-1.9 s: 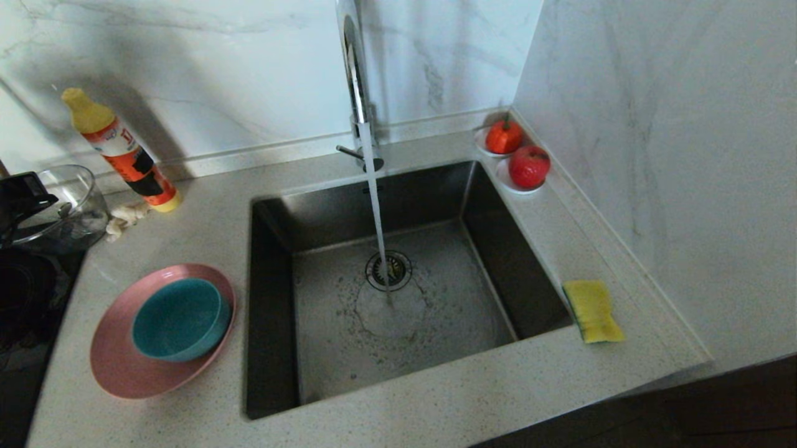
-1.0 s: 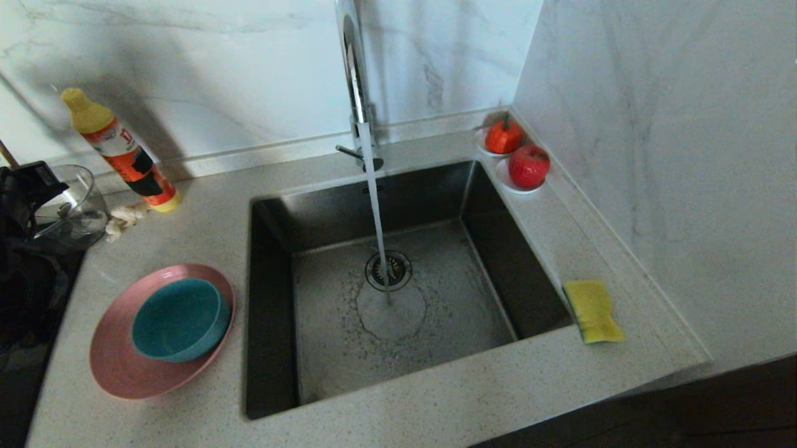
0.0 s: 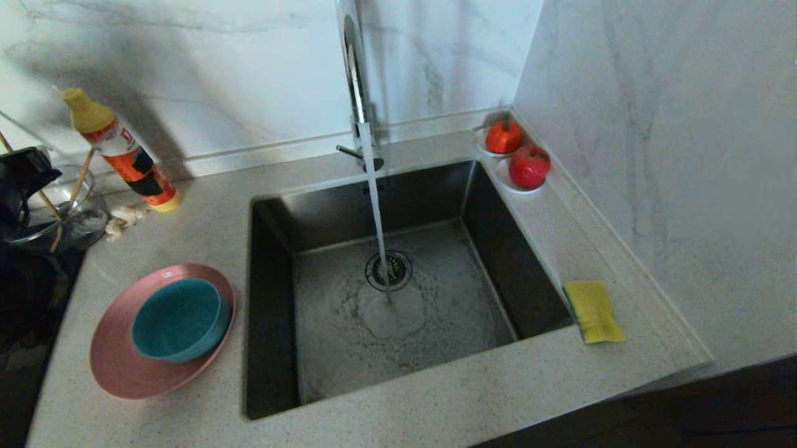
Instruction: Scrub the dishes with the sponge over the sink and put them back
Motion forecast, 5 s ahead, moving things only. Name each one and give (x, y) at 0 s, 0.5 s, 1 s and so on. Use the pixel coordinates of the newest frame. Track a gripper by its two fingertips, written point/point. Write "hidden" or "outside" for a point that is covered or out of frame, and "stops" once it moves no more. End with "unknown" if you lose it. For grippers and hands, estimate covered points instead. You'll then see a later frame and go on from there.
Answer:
robot's left gripper: outside/(27, 133) outside outside outside outside outside outside stops

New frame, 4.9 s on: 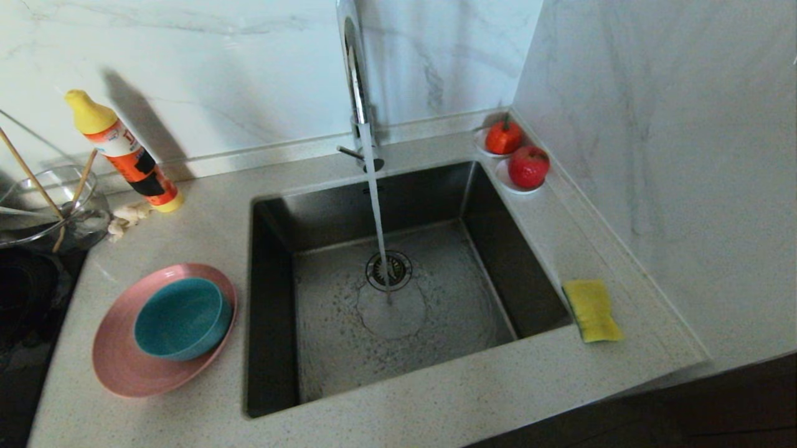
robot's right gripper: outside outside (690, 313)/(691, 313) (657, 329)/(659, 329) (613, 335)/(639, 330) (589, 340)/(634, 330) (569, 326)/(619, 315) (558, 321)/(610, 309) (564, 324)/(621, 308) (564, 325)/(623, 306) (571, 321)/(632, 302)

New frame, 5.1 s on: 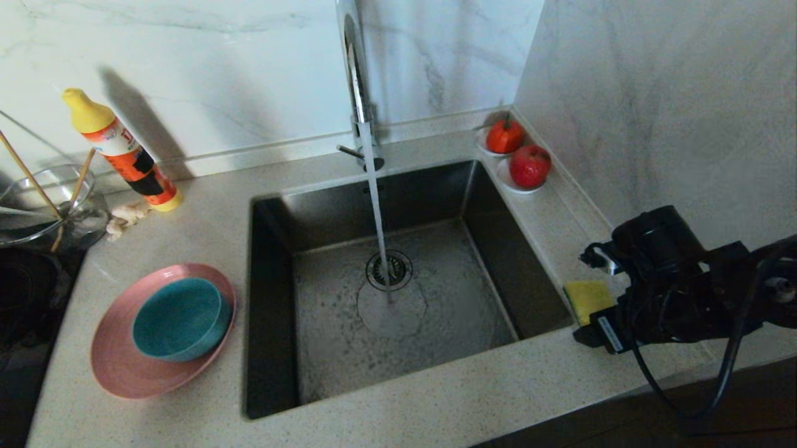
yellow and green sponge: (593, 311) (593, 311) (593, 311) (593, 311) (593, 311) (594, 310) (595, 309) (597, 308) (599, 300) (590, 318) (574, 357)
robot's right gripper: (572, 321)/(634, 302) (568, 312)/(630, 294) (566, 310)/(628, 293) (565, 309)/(628, 297) (561, 311)/(625, 301) (558, 313)/(621, 304) (571, 312)/(610, 307) (591, 309)/(593, 309) (597, 297)/(598, 297) (591, 318)/(593, 317) (576, 374)/(578, 372)

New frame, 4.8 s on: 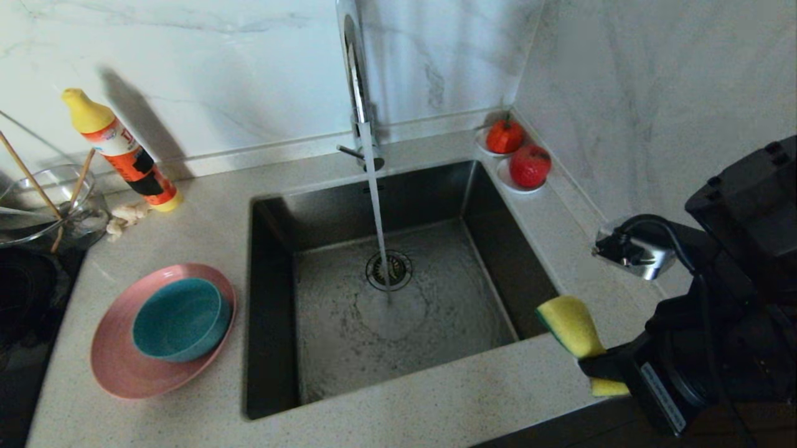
yellow and green sponge: (582, 345) (562, 375) (542, 405) (527, 408) (526, 411) (533, 413) (524, 413) stops
robot's left gripper: outside outside outside outside outside outside (72, 279)/(74, 279) (137, 282)/(138, 282) (146, 261)/(147, 261) (115, 281)/(159, 265) (74, 324)/(152, 295)
robot's right gripper: (582, 350)/(584, 349) (575, 397)/(576, 395) (553, 423)/(554, 421) (530, 416)/(532, 414) (541, 431)/(542, 429) (544, 430)/(546, 428) (536, 430)/(537, 427) stops

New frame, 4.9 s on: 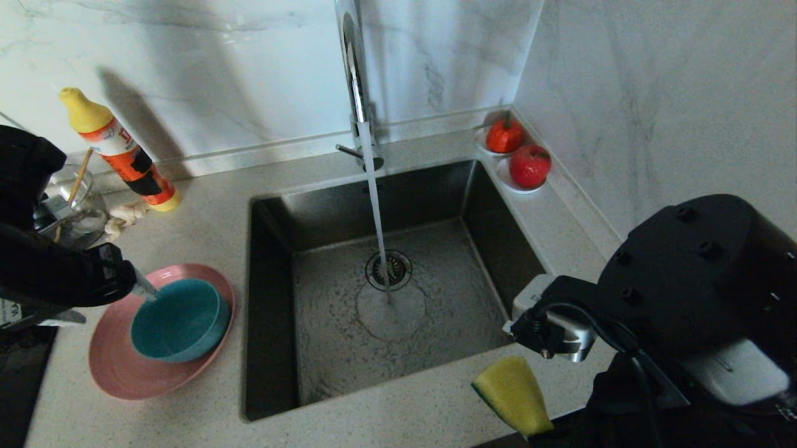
yellow and green sponge: (519, 411) (518, 411) (517, 412) (519, 414) (522, 416) (528, 417) (531, 417) (533, 416) (542, 410) (560, 398) (579, 386)
teal bowl: (182, 320) (182, 320) (182, 320) (182, 320) (182, 320) (182, 320) (177, 317) (165, 311) (157, 262) (197, 228) (272, 225)
robot's left gripper: (83, 311)/(155, 284) (63, 354)/(152, 318) (81, 356)/(168, 319) (83, 350)/(167, 311) (85, 344)/(167, 304) (91, 350)/(172, 310) (115, 345)/(158, 323) (137, 332)/(139, 331) (129, 290)/(131, 289) (165, 233)/(167, 232) (257, 239)/(259, 239)
robot's right gripper: (531, 426)/(533, 424) (530, 428)/(531, 426) (530, 428)/(531, 426) (531, 430)/(532, 428) (534, 431)/(535, 429) (541, 434)/(542, 431) (542, 433)/(544, 431) (544, 431)/(545, 429) (549, 428)/(550, 426) (566, 415)/(567, 413) (585, 394)/(586, 392)

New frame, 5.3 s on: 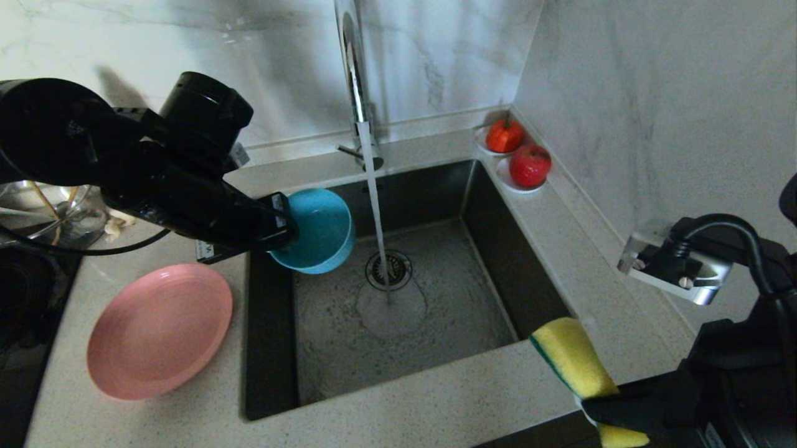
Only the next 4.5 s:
yellow and green sponge: (587, 382) (594, 384) (597, 389) (599, 394) (599, 396) (600, 399) (605, 404) (607, 413) (601, 422) (596, 430)
teal bowl: (310, 231) (342, 230) (352, 222) (359, 215) (364, 219) (369, 225) (358, 242) (327, 271) (327, 216) (320, 172)
robot's left gripper: (291, 241)/(292, 240) (323, 242)/(325, 242) (339, 231)/(341, 230) (343, 226)/(344, 225) (348, 230)/(349, 229) (350, 234)/(352, 234) (350, 252)/(351, 252) (300, 277)/(302, 277) (296, 201)/(298, 201) (288, 135)/(290, 136)
robot's right gripper: (590, 389)/(591, 387) (597, 390)/(598, 389) (601, 398)/(602, 397) (604, 400)/(605, 398) (604, 402)/(606, 401) (604, 405)/(605, 403) (611, 409)/(612, 407) (613, 422)/(614, 421) (611, 442)/(612, 440) (599, 442)/(600, 440)

